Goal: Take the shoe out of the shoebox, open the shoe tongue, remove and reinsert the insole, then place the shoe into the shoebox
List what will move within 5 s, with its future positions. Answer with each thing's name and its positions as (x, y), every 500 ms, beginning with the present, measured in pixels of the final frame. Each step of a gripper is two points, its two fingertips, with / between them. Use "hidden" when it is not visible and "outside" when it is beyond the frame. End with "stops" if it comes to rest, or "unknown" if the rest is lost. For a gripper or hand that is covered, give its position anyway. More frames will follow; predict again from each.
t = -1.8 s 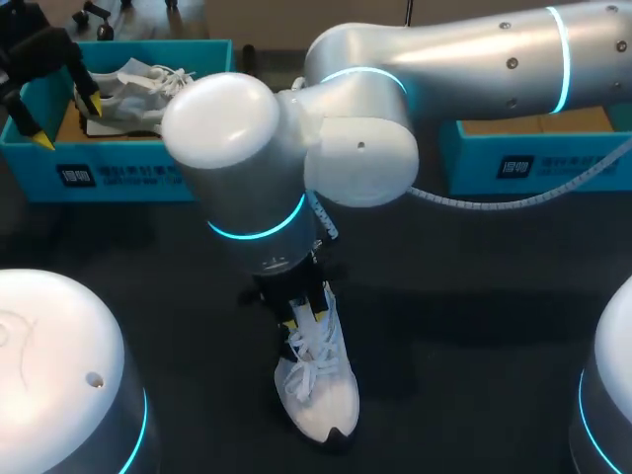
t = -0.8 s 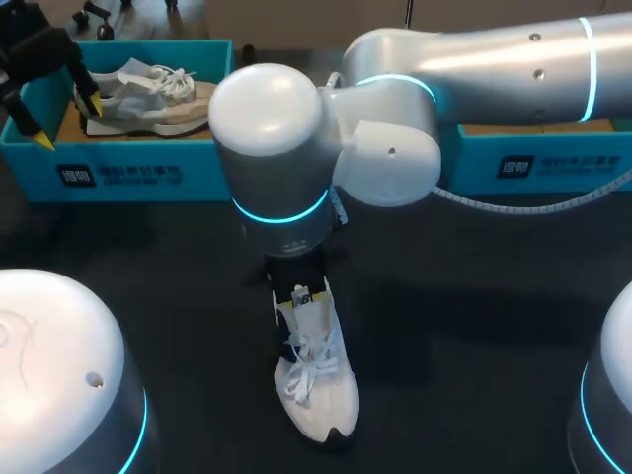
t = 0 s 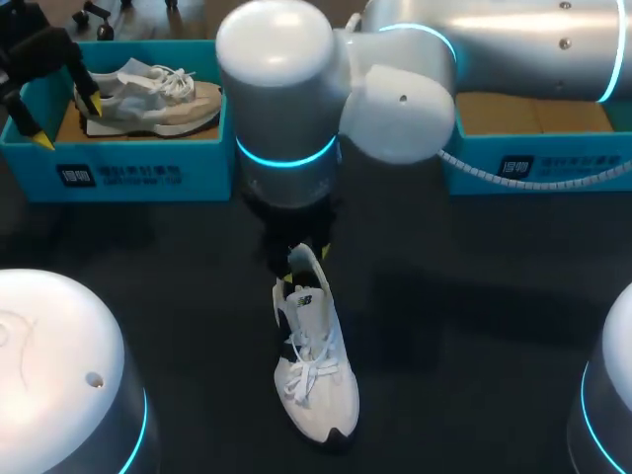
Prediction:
white sneaker with black accents: (316, 350) (316, 350) (316, 350) (316, 350) (316, 350) (316, 350) (316, 350) (318, 350) (329, 337) (355, 292) (384, 263)
robot's right gripper: (290, 277)/(315, 258) (288, 289)/(310, 242) (290, 272)/(289, 222) (288, 274)/(282, 226) (299, 278)/(292, 232) (301, 283)/(293, 240) (301, 285)/(294, 249) (300, 275)/(298, 265) (311, 256)/(309, 247) (332, 211)/(330, 203) (358, 196)/(356, 187)

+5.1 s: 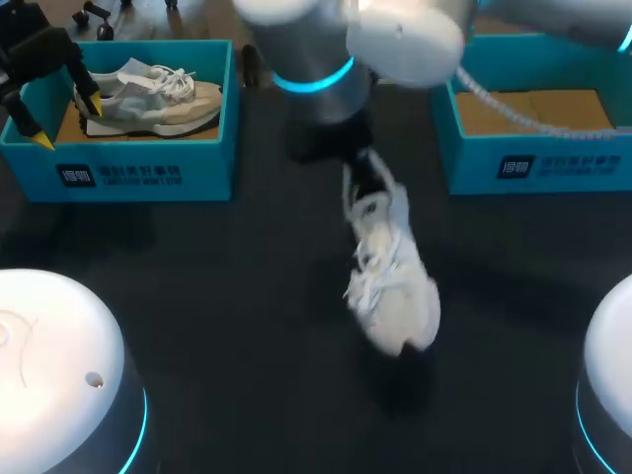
white sneaker with black accents: (390, 257) (460, 165) (494, 123) (520, 109) (570, 80) (620, 51) (626, 44) (619, 62) (594, 55) (579, 47) (568, 46)
robot's right gripper: (370, 172)/(368, 164) (433, 76)/(430, 68) (464, 48)/(460, 41) (507, 18)/(504, 11) outside outside outside (628, 26)/(628, 22) (625, 29)/(628, 25) outside outside

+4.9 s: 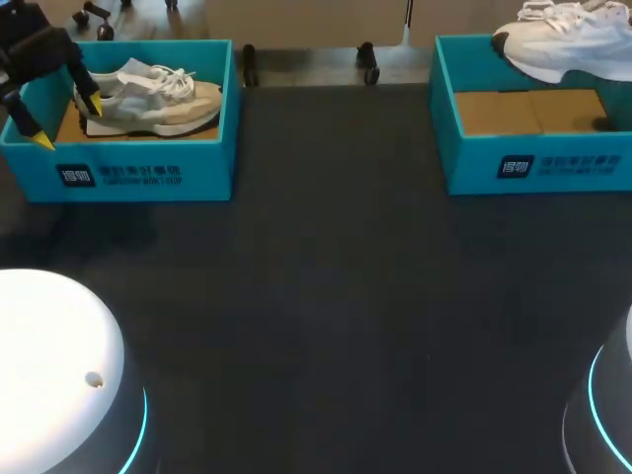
white sneaker with black accents: (572, 43) (555, 58) (557, 62) (555, 60) (555, 66) (555, 72) (547, 89) (549, 107) (549, 112) (551, 120) (551, 126)
robot's right gripper: outside (624, 61)/(630, 61) (628, 68)/outside (629, 75)/outside (627, 82)/outside (630, 83)/outside (620, 97)/(629, 97) (624, 114)/outside (624, 121)/outside (624, 130)/outside (624, 137)/outside

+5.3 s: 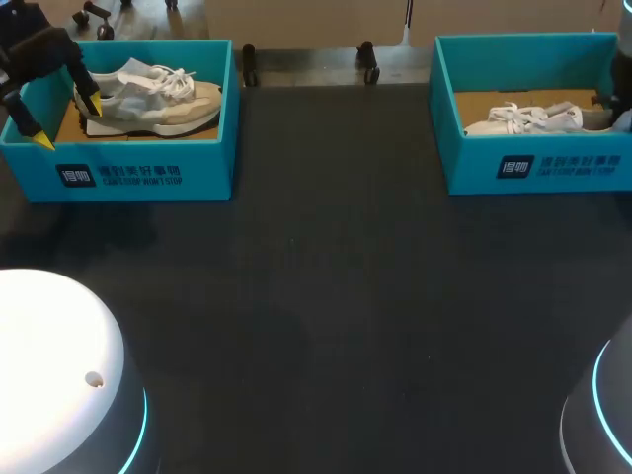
robot's left gripper: (95, 117)/(53, 148) (95, 117)/(53, 148) (95, 117)/(53, 148) (95, 117)/(53, 148) (95, 117)/(53, 148) (95, 117)/(53, 148) (95, 117)/(53, 148) (95, 117)/(53, 148) (77, 86)/(30, 116) (38, 61)/outside (26, 43)/outside
robot's right gripper: (619, 143)/(628, 142) (615, 143)/(623, 143) (615, 147)/(623, 146) (610, 144)/(630, 144) (604, 133)/outside (608, 110)/outside (605, 102)/outside (588, 128)/outside (587, 137)/outside stops

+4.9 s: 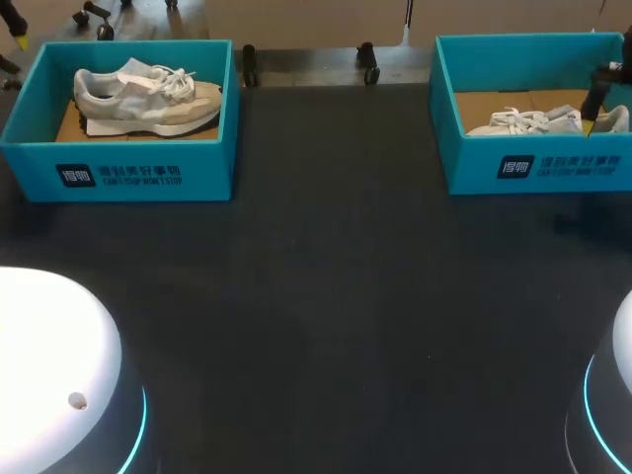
robot's left gripper: (23, 47)/outside (27, 38)/outside (42, 24)/outside (56, 37)/(11, 39) (67, 47)/(23, 48) (76, 58)/(33, 56) (79, 61)/(36, 59) (92, 74)/(49, 72) (99, 88)/(56, 85) (102, 96)/(60, 96) (104, 100)/(62, 101)

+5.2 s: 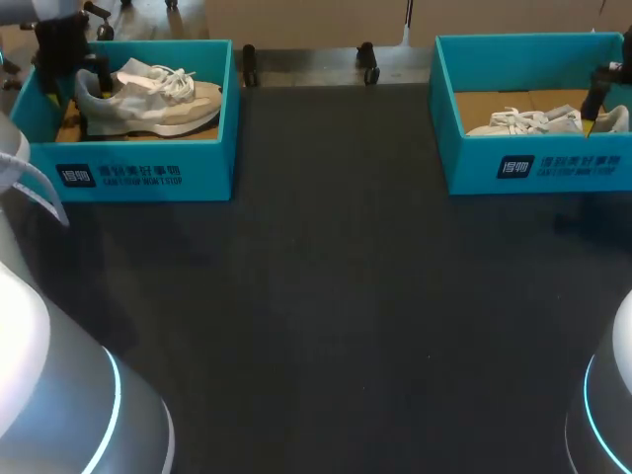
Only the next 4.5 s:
beige and white sneaker: (146, 102) (146, 101) (145, 100) (135, 86) (118, 54) (123, 62) (133, 79) (148, 106) (171, 147) (193, 187)
robot's left gripper: (105, 103)/(63, 104) (97, 108)/(68, 108) (85, 110)/(76, 110) (74, 96)/(65, 97) (55, 65)/(46, 65) (36, 39)/(25, 39) (48, 75)/(37, 75) (66, 129)/(54, 129) (84, 178)/(71, 178) (109, 204)/(97, 204)

